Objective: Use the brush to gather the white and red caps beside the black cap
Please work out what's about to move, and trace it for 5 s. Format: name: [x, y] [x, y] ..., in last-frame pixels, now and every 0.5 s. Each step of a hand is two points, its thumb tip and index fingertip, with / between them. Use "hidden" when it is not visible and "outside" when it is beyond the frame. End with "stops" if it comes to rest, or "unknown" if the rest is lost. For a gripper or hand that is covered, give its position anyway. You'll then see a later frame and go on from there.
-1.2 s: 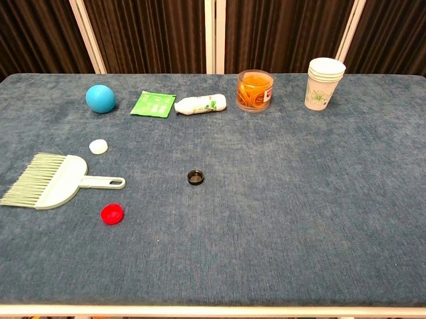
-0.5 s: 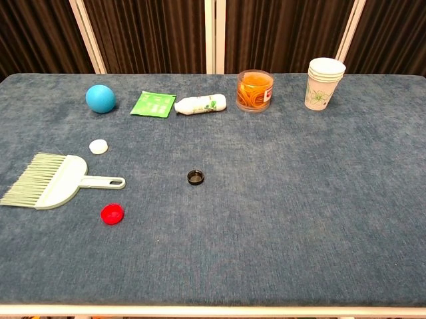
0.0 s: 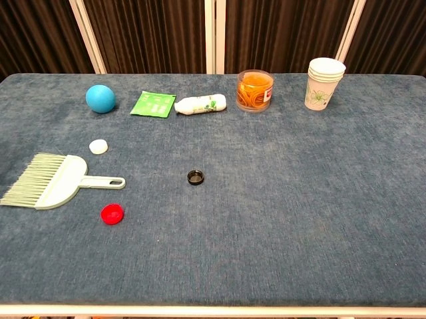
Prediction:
pale green hand brush: [57, 181] [57, 181] [57, 181] [57, 181] [56, 182] [53, 182] [49, 173] [55, 138] [83, 126] [130, 144] [170, 153]
white bottle cap: [99, 146] [99, 146] [99, 146] hidden [99, 146] [99, 146] [99, 146] [99, 146] [100, 146] [128, 156] [173, 172]
white and black robot hand: outside outside [81, 191]/[93, 164] [87, 191]/[95, 169] [89, 193]/[91, 176] [87, 189]/[87, 173] [83, 169]/[79, 153] [79, 122]/[74, 107] [103, 107]/[98, 95] [153, 125]/[149, 112] [194, 131]/[193, 116]

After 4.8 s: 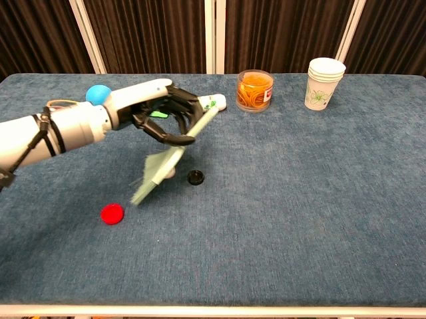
pale green hand brush: [168, 160] [174, 142] [109, 129] [89, 164] [114, 194] [154, 174] [187, 153] [162, 133] [85, 154] [92, 162] [92, 162]
white bottle cap: [167, 171] [181, 173] [181, 173] [181, 173] [181, 173] [181, 173] hidden [186, 171] stops
red bottle cap: [112, 214] [112, 214] [112, 214] [112, 214] [118, 212] [152, 200] [185, 187] [192, 184] stops
black bottle cap: [195, 177] [198, 177] [198, 177] [198, 177] [198, 177] [198, 177] [202, 176] stops
white and black robot hand: [193, 140]/[192, 125] [196, 118]/[194, 103] [126, 101]/[120, 86] [111, 140]/[103, 126] [140, 170]/[132, 156] [182, 151]/[172, 139] [215, 134]/[204, 122] [187, 114]/[178, 100] [118, 148]/[116, 132] [101, 145]/[120, 117] outside

